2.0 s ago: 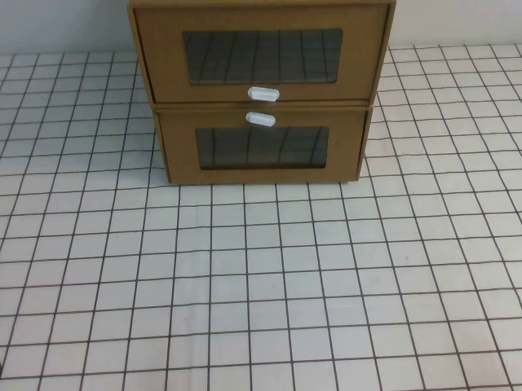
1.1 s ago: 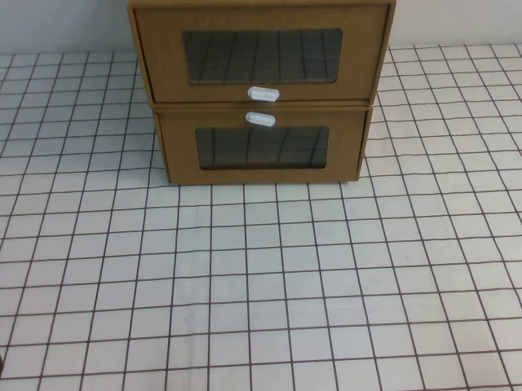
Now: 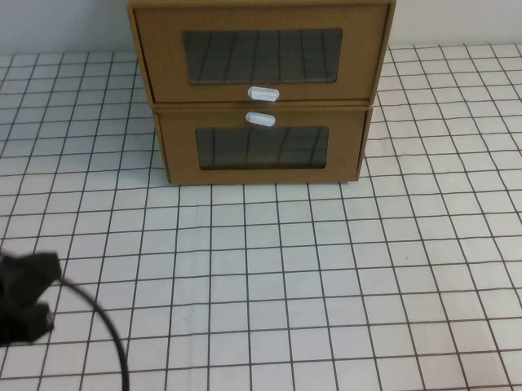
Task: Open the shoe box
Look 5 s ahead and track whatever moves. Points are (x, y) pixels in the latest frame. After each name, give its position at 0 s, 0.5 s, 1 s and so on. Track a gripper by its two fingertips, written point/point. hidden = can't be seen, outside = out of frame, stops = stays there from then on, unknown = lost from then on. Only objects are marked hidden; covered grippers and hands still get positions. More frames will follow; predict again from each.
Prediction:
brown cardboard shoe box drawer: (262, 51) (262, 51) (262, 51) (262, 51) (262, 51) (262, 51) (262, 51) (262, 51) (263, 53) (264, 55) (266, 62)
left gripper: (54, 256)/(60, 270) outside outside outside outside outside outside outside outside outside (219, 1)/(227, 1)
right gripper: outside outside outside outside outside outside outside (428, 189)/(426, 211) (342, 150)/(330, 189) (277, 115)/(259, 166) (262, 103)/(252, 137)

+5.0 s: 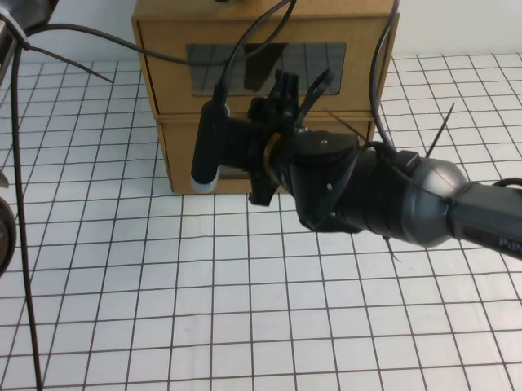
brown cardboard shoe box drawer: (266, 62) (266, 62) (266, 62) (266, 62) (266, 62) (266, 61) (267, 62) (266, 77) (268, 95) (271, 116) (273, 132)
right gripper: (262, 103)/(252, 137) (277, 85)/(266, 122) (272, 90)/(263, 124) (268, 95)/(260, 124) (268, 97)/(262, 121) (267, 98)/(264, 113) (268, 99)/(265, 111) (268, 137)/(266, 149) (271, 174)/(268, 187) (275, 211)/(272, 225) (278, 240)/(275, 255)

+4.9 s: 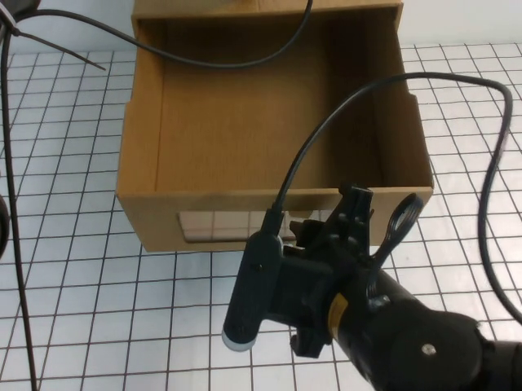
left gripper: outside outside outside (8, 137)/(16, 147) (18, 240)/(29, 249) (45, 336)/(57, 344) (58, 354)/(70, 362) stops

